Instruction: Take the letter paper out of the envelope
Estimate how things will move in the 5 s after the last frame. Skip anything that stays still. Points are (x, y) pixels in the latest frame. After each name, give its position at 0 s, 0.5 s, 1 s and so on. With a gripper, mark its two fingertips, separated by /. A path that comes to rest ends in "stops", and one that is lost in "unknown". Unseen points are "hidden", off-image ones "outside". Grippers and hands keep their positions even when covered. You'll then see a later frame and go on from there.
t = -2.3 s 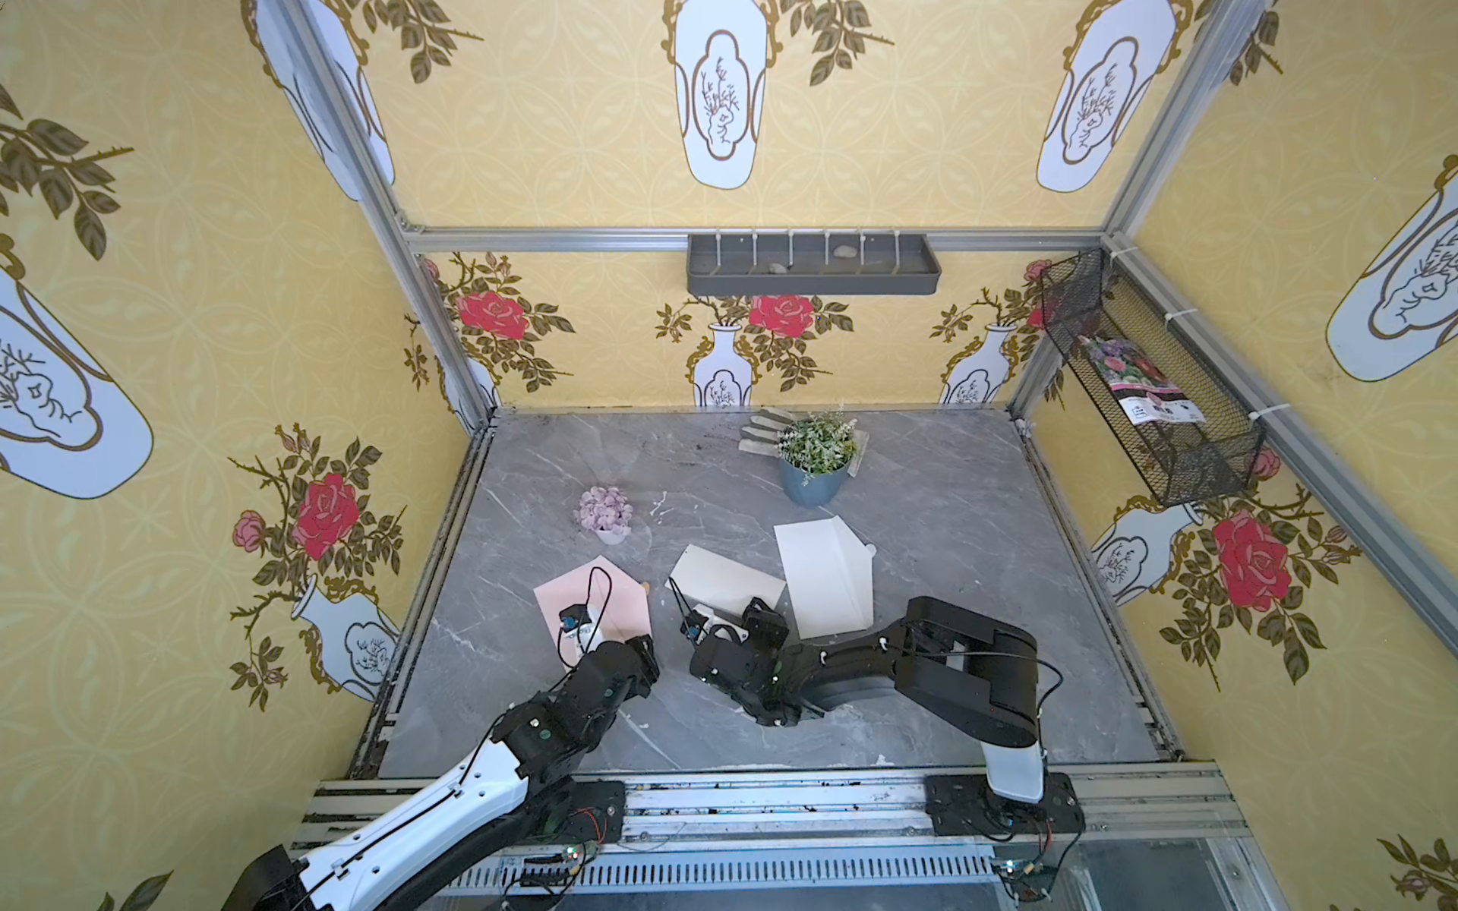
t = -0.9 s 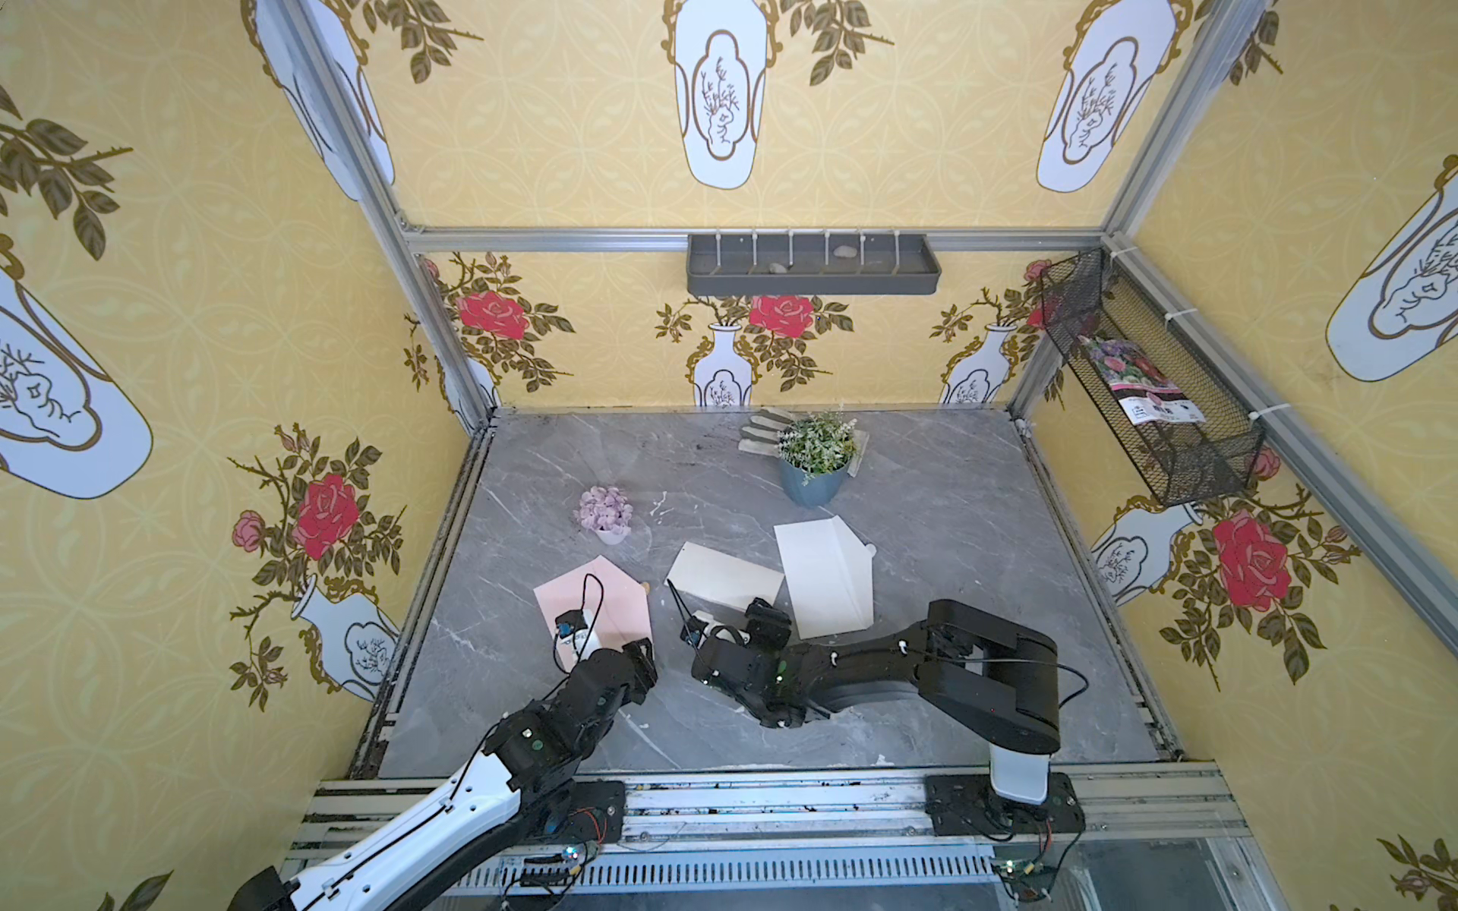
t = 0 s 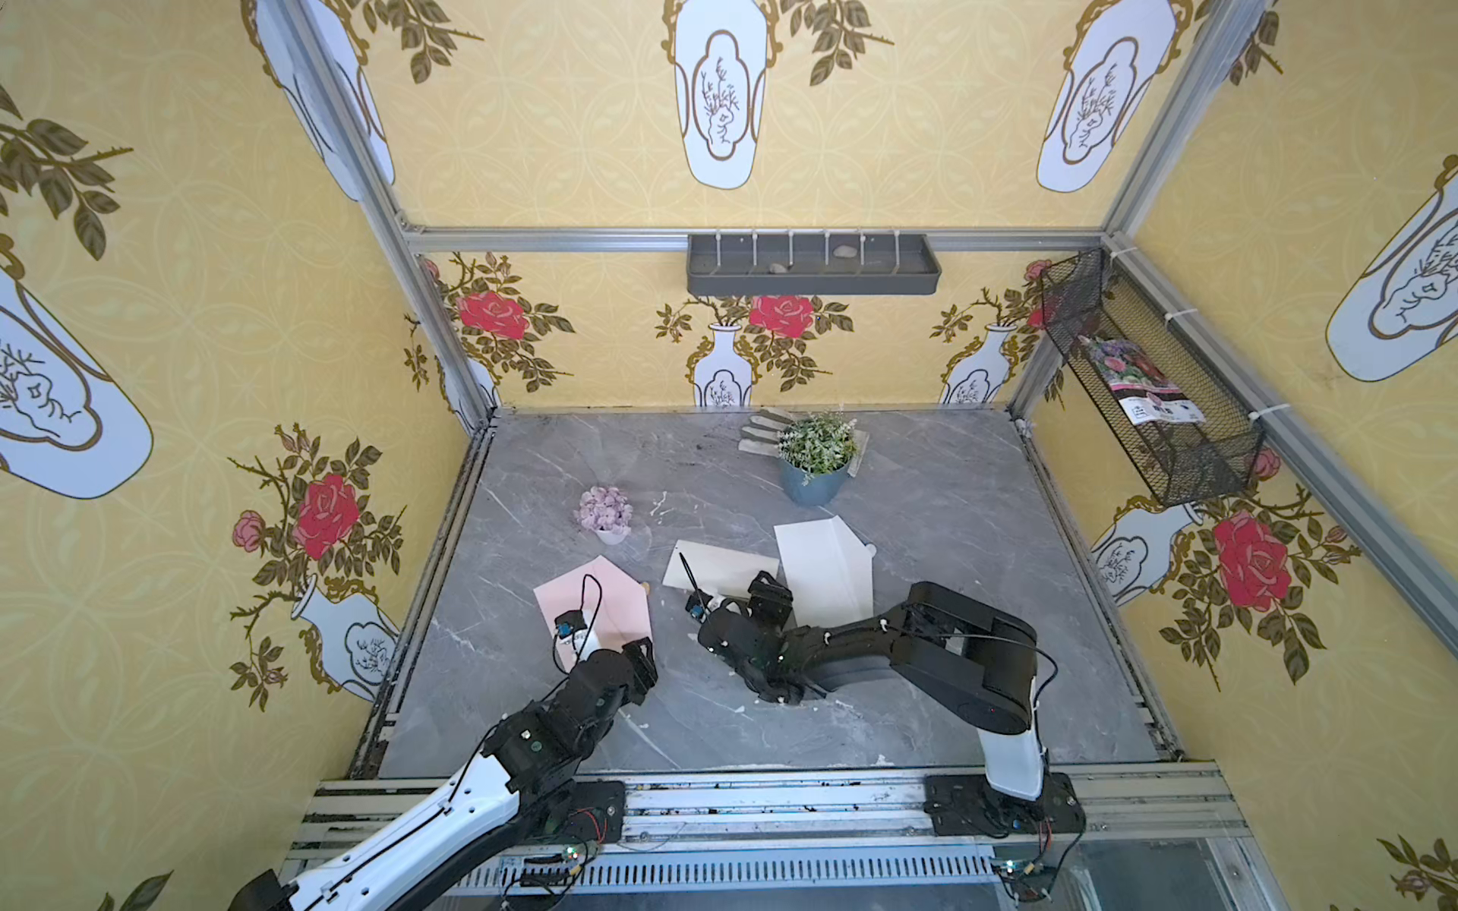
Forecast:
robot's right gripper: (751, 604)/(764, 574) (754, 591)/(771, 560) (789, 644)/(798, 608) (781, 622)/(789, 590) (769, 611)/(777, 579) (768, 615)/(775, 583) (768, 603)/(776, 572) (759, 590)/(761, 579) (755, 585)/(755, 583) stops

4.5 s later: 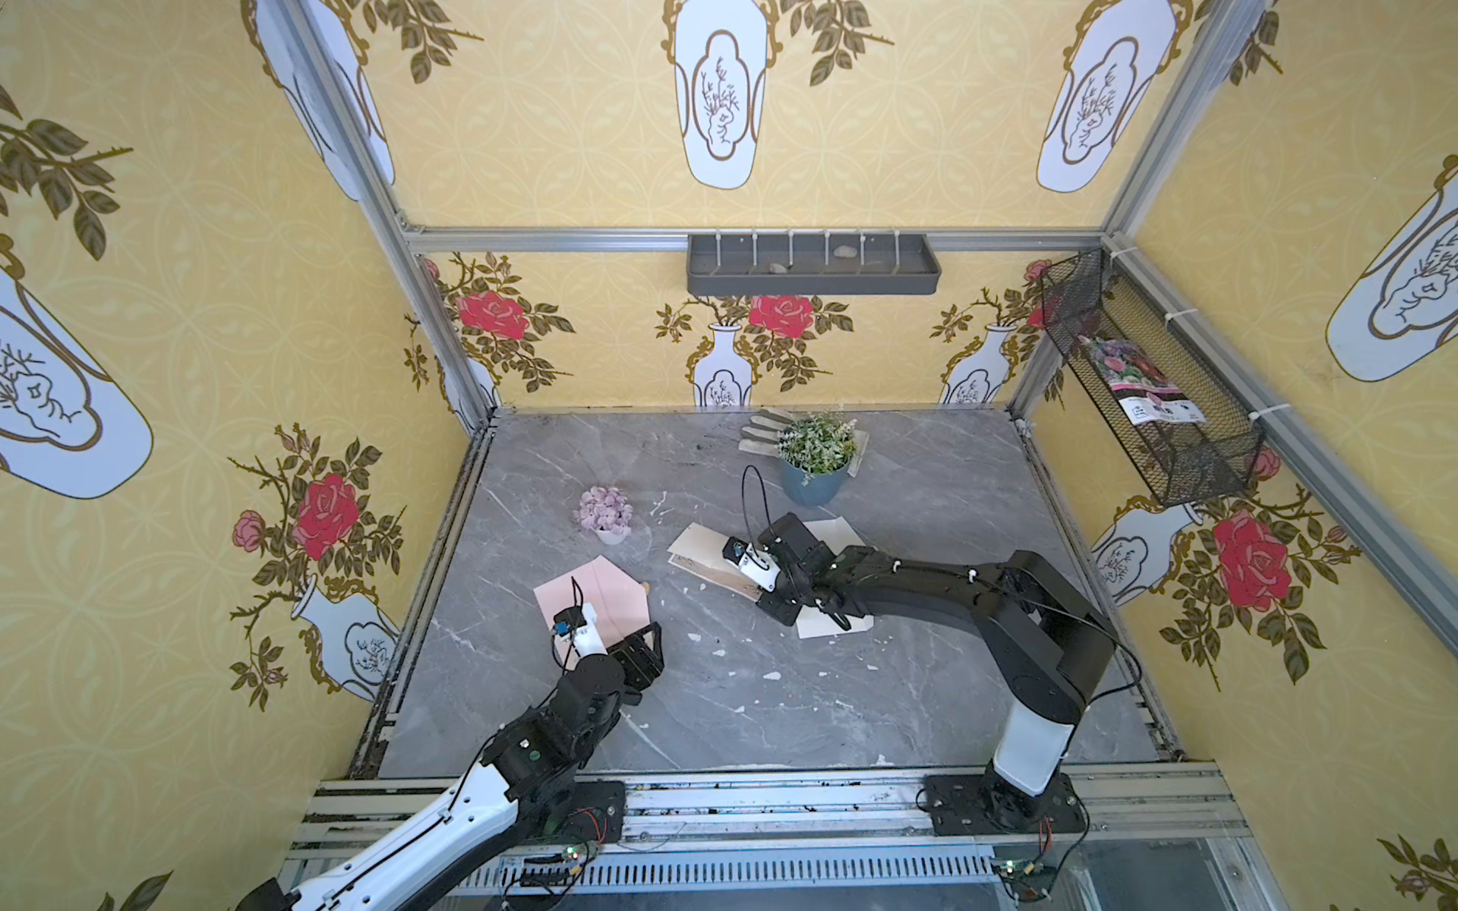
beige letter paper: (722, 563) (704, 594) (724, 619) (739, 618) (740, 616) (734, 618) (732, 630) stops
robot's left gripper: (627, 645)/(658, 628) (627, 648)/(658, 632) (629, 649)/(661, 634) (658, 633)/(686, 624) (662, 607)/(694, 601) (689, 602)/(719, 599) (677, 639)/(706, 635) (682, 638)/(710, 632) stops
robot's right gripper: (762, 590)/(763, 588) (757, 595)/(758, 594) (771, 639)/(772, 639) (793, 640)/(794, 640) (780, 650)/(781, 650) (781, 650)/(782, 650) (790, 662)/(791, 662) (792, 661)/(793, 661) (780, 650)/(797, 643) (777, 626)/(778, 625) (771, 630)/(772, 629)

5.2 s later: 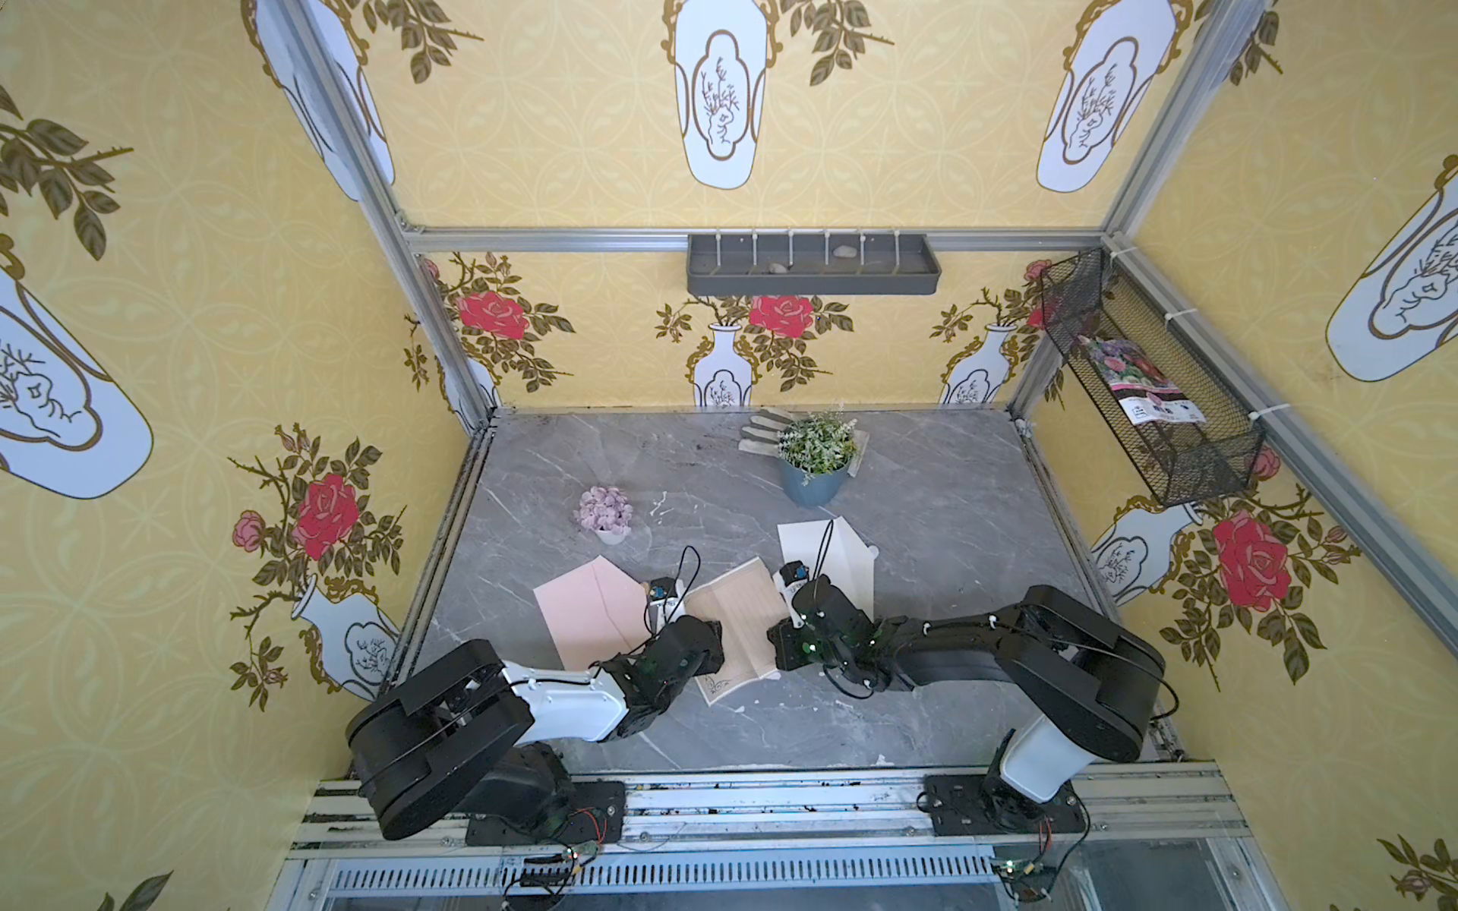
beige letter paper: (734, 631) (731, 629) (731, 629) (728, 626) (720, 624) (707, 611) stops
robot's left gripper: (691, 635)/(719, 629) (687, 637)/(715, 631) (683, 638)/(710, 632) (679, 640)/(707, 634) (668, 645)/(698, 639) (653, 645)/(683, 638) (659, 656)/(690, 650) (670, 647)/(701, 642) (718, 583)/(752, 588) (709, 568)/(741, 573) (711, 563)/(743, 570)
robot's right gripper: (770, 635)/(772, 635) (769, 626)/(770, 626) (785, 625)/(787, 625) (788, 625)/(790, 625) (779, 619)/(780, 619) (758, 583)/(759, 582) (731, 556)/(732, 556) (731, 541)/(751, 536) (835, 595)/(869, 594) (867, 604)/(900, 614) (853, 595)/(878, 605)

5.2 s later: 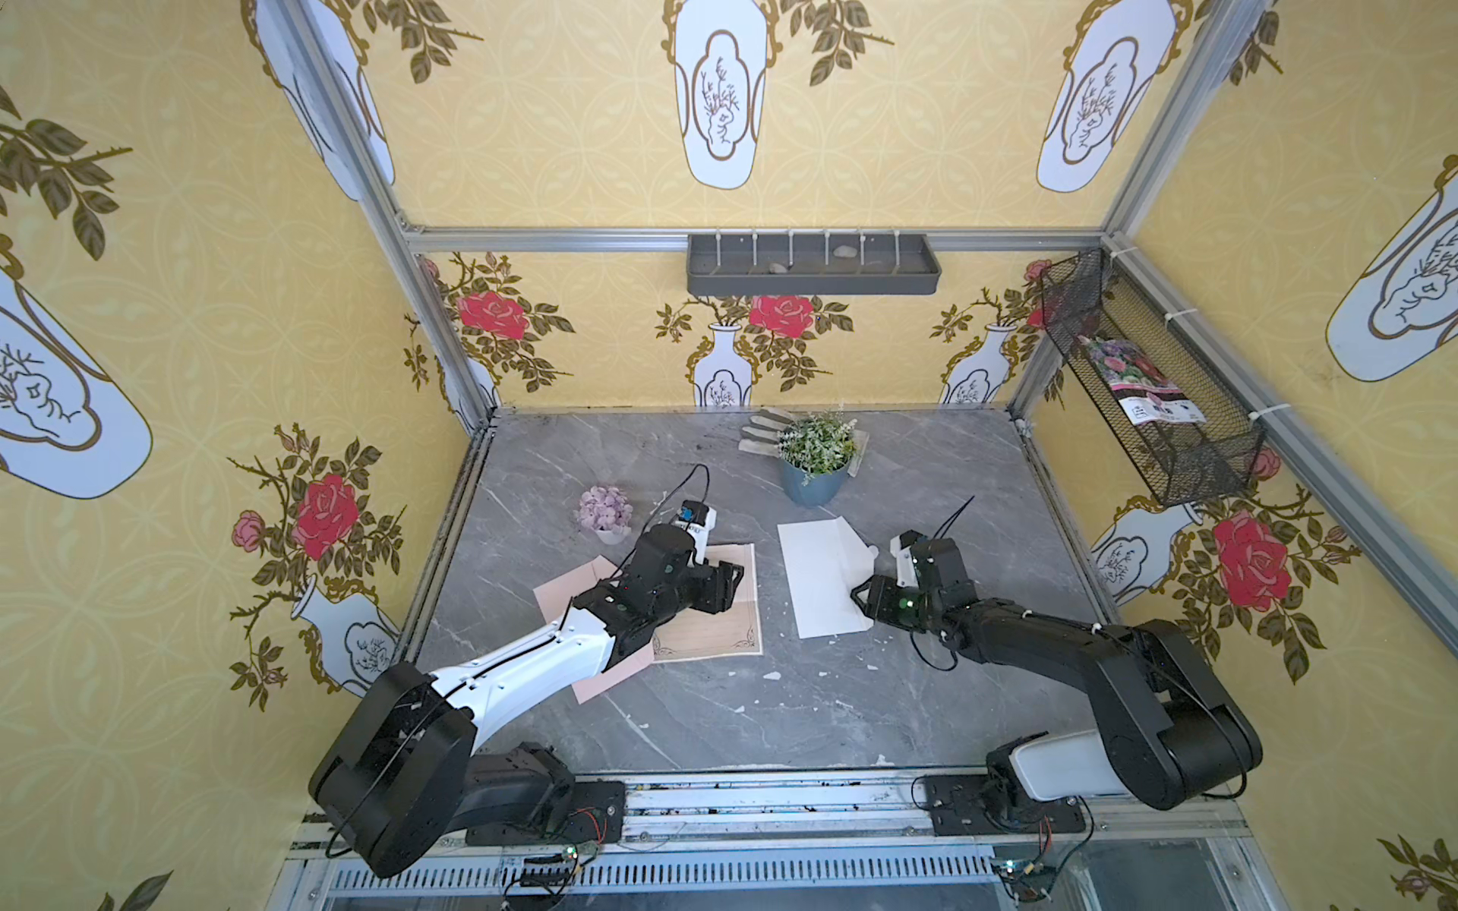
white envelope: (827, 576) (825, 576) (824, 571) (823, 560) (799, 554) (789, 553) (780, 555) (775, 556) stops
robot's left gripper: (709, 563)/(742, 571) (709, 567)/(742, 574) (711, 569)/(744, 577) (715, 570)/(747, 577) (724, 566)/(755, 577) (725, 564)/(757, 575) (728, 563)/(760, 576) (727, 561)/(760, 574) (737, 564)/(767, 581) (750, 568)/(763, 578) (758, 572)/(759, 572)
robot's right gripper: (853, 594)/(873, 601) (860, 592)/(864, 593) (860, 589)/(861, 589) (862, 573)/(862, 573) (836, 569)/(837, 569) (831, 567)/(831, 567) (821, 574)/(822, 574) stops

